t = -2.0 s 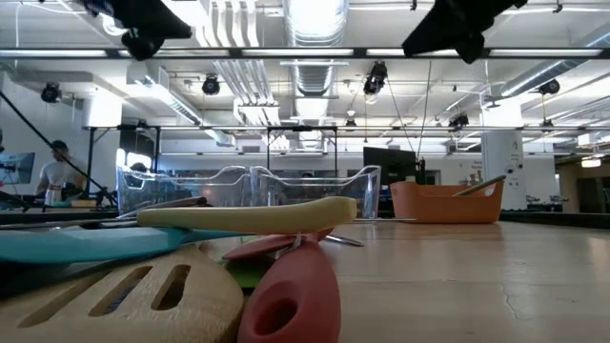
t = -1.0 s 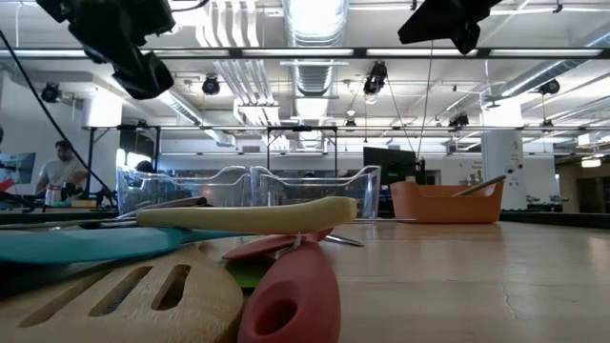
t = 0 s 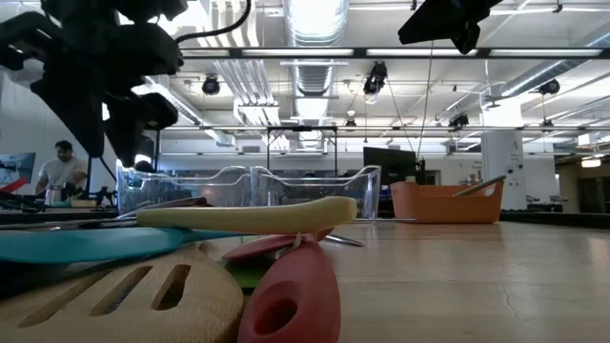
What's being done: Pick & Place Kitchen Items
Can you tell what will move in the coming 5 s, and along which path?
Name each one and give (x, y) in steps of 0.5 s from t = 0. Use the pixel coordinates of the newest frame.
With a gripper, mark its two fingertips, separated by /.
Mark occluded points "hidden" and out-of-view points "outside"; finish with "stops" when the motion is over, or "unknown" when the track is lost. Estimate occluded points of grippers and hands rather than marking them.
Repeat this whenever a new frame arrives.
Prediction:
dark wooden spoon: (128, 219) (128, 219) (128, 219) (128, 219) (131, 217) (120, 180) (132, 144) (168, 125) (204, 105) (202, 120) (189, 144)
robot's left gripper: (127, 165)/(98, 155) (129, 199)/(99, 193) (127, 232)/(96, 232) (131, 244)/(102, 248) (122, 245)/(115, 246) (106, 207)/(99, 206) (151, 141)/(147, 139) (197, 113)/(195, 112) (213, 102)/(213, 102) (200, 145)/(201, 145) (189, 165)/(190, 165)

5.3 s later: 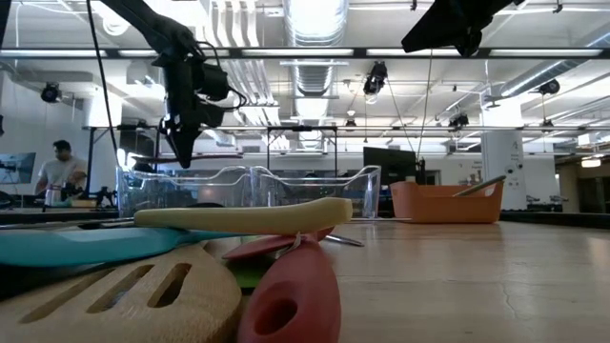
dark wooden spoon: (182, 158) (173, 172) (176, 181) (173, 191) (170, 200) (169, 206) (169, 208) stops
robot's left gripper: (182, 166)/(183, 166) (171, 175)/(173, 175) (178, 188)/(180, 188) (175, 202)/(176, 202) (179, 211)/(180, 211) (175, 212)/(176, 213) (176, 198)/(177, 198) (195, 140)/(197, 140) (119, 103)/(120, 103) (80, 136)/(80, 136) (88, 160)/(88, 160)
robot's right gripper: (402, 47)/(403, 50) (404, 53)/(404, 56) (406, 61)/(406, 64) stops

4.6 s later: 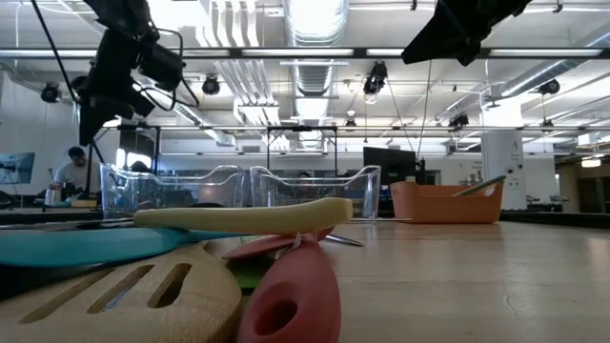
dark wooden spoon: (169, 209) (174, 209) (180, 209) (188, 209) (197, 209) stops
clear plastic bin: (173, 193) (178, 193) (183, 193) (191, 193) (200, 193) stops
clear plastic bin: (315, 193) (315, 193) (315, 193) (321, 193) (331, 193) stops
robot's left gripper: (81, 144)/(81, 144) (86, 165)/(86, 165) (102, 186)/(103, 186) (122, 189)/(122, 189) (133, 191)/(133, 191) (141, 156)/(141, 156) (151, 78)/(152, 77) (158, 19)/(158, 18) (167, 68)/(167, 68) (168, 85)/(168, 85) (166, 95)/(166, 95)
robot's right gripper: (402, 59)/(402, 61) (402, 59)/(403, 62) (406, 68)/(407, 70) (407, 70)/(408, 72) (407, 70)/(408, 72) (407, 69)/(407, 71) (405, 66)/(406, 69) (396, 52)/(397, 55) (395, 47)/(396, 51) (390, 24)/(391, 29) (370, 1)/(370, 7)

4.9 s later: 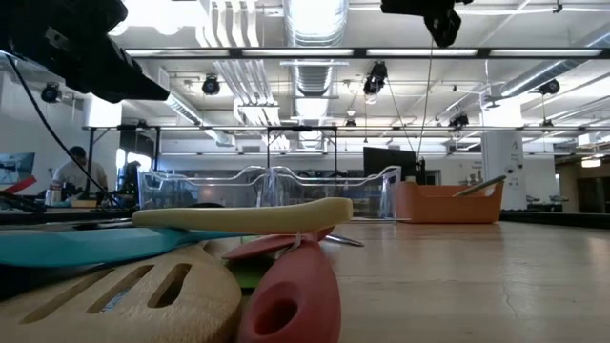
silver metal utensil: (313, 235) (313, 235) (313, 235) (313, 235) (313, 235) (313, 235) (313, 235) (313, 235) (313, 235) (313, 235) (331, 232)
robot's left gripper: (166, 94)/(166, 94) (164, 90)/(164, 90) (158, 88)/(157, 88) (160, 77)/(159, 77) (159, 79)/(158, 78) stops
robot's right gripper: (380, 2)/(380, 8) (318, 5)/(319, 11) (274, 62)/(285, 77) (257, 133)/(286, 146) (263, 161)/(295, 170) (265, 210)/(296, 214) (264, 208)/(293, 212) (264, 210)/(292, 214) (263, 237)/(289, 236) (270, 236)/(290, 234) (279, 237)/(286, 236)

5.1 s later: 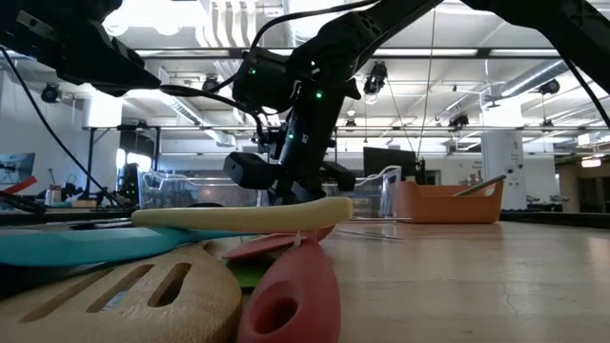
silver metal utensil: (334, 232) (338, 229) (351, 220) (380, 184) (410, 147) (437, 117) (444, 138) (450, 158) (456, 176) (455, 178) (453, 196)
robot's right gripper: (279, 237)/(286, 236) (276, 233)/(282, 232) (283, 228)/(290, 227) (302, 196)/(308, 195) (358, 149)/(361, 147) (409, 134)/(412, 132) (422, 162)/(425, 161) (412, 183)/(414, 182) (411, 204)/(413, 204) stops

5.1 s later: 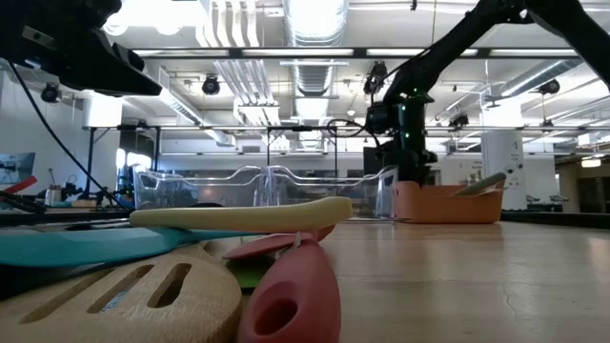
robot's right gripper: (410, 198)/(414, 197) (408, 148)/(411, 148) (395, 75)/(396, 76) outside outside (325, 28)/(325, 33) (348, 78)/(349, 81) (358, 124)/(369, 134) (332, 145)/(358, 169) (305, 125)/(326, 154) (312, 128)/(328, 156)

